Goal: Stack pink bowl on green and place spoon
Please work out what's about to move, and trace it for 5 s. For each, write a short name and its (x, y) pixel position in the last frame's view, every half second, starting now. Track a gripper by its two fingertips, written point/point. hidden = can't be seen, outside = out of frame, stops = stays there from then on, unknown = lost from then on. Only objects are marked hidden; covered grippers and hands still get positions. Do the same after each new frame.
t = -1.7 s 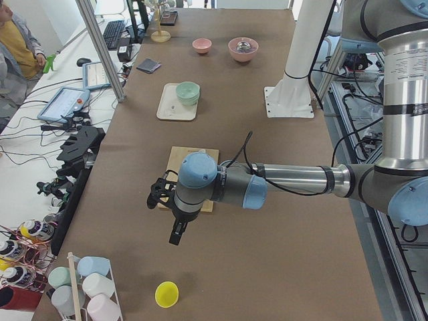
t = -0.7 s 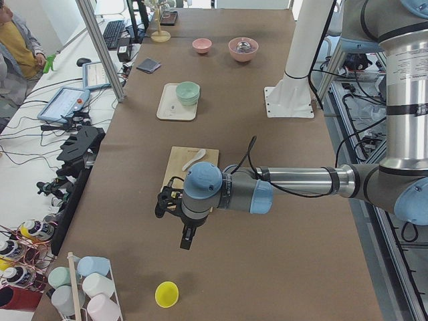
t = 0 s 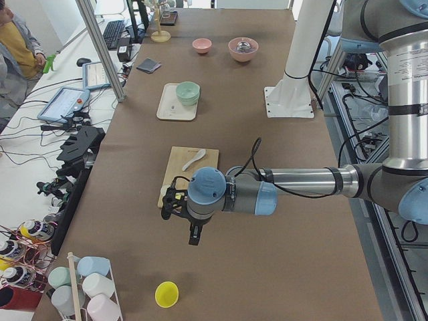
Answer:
small pink bowl: (202, 45) (202, 45) (202, 45) (203, 45) (205, 46) (198, 53) (189, 65) (184, 75) (185, 80) (186, 85) (187, 87)
left gripper: (193, 245)/(194, 242) (197, 244)/(198, 242) (201, 244)/(201, 242) (203, 244)/(203, 241) (203, 241)/(203, 238) (200, 219)/(199, 216) (197, 196)/(195, 192) (195, 178)/(191, 173) (196, 172)/(192, 167) (198, 167)/(192, 161) (197, 163)/(193, 158)
right gripper: outside outside outside (205, 42)/(206, 40) (205, 43)/(206, 40) (199, 49)/(200, 47) (193, 62)/(194, 60) (189, 72)/(191, 70) (190, 75)/(192, 73) (190, 79)/(193, 77) (188, 70)/(194, 67)

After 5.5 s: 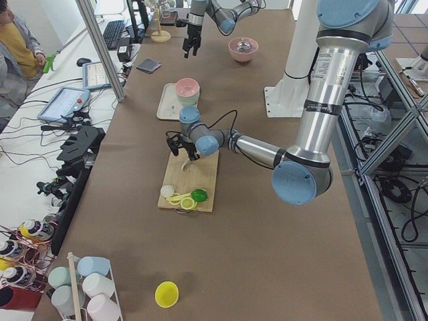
white spoon: (190, 160) (190, 151) (188, 133) (184, 95) (186, 94) hidden hidden hidden (187, 94) stops
left gripper: (195, 160)/(193, 157) (195, 151)/(193, 149) (193, 132)/(191, 130) (188, 94)/(187, 92) (188, 92)/(191, 88) (192, 112)/(194, 108) (195, 138)/(197, 136) (191, 178)/(193, 176) (187, 218)/(189, 216) (187, 236)/(188, 234) (188, 240)/(189, 237)
right gripper: (186, 58)/(195, 56) (184, 48)/(193, 45) (186, 39)/(193, 36) (193, 27)/(198, 23) (195, 26)/(200, 22) (195, 24)/(199, 20) (195, 20)/(198, 16) (199, 17)/(202, 14) (204, 15)/(205, 11) (207, 14)/(207, 11) (209, 15)/(210, 11)

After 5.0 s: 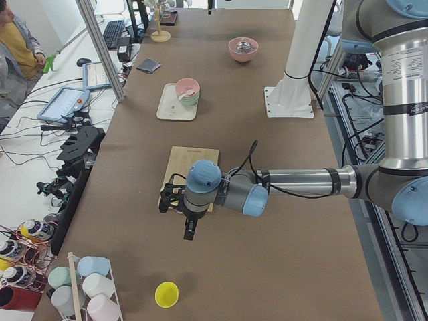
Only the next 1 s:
left gripper: (188, 240)/(189, 237) (192, 242)/(193, 240) (196, 245)/(197, 242)

